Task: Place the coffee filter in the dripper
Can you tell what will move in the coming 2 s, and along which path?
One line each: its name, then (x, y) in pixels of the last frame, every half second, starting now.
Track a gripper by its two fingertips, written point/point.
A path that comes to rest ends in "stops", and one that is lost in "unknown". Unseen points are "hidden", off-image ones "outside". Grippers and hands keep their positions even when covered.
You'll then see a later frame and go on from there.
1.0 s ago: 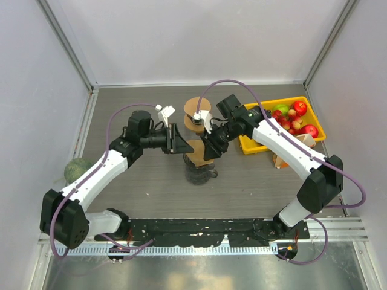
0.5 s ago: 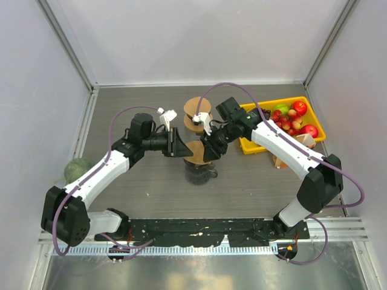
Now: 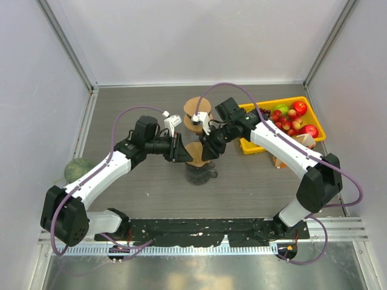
robot's left gripper: (191, 158)/(193, 159) (188, 153)/(193, 157) (185, 150)/(192, 157) (158, 131)/(171, 142) (129, 147)/(148, 148)
robot's right gripper: (203, 160)/(204, 156) (200, 161)/(202, 155) (200, 159)/(202, 151) (215, 138)/(224, 124) (241, 154)/(258, 143)

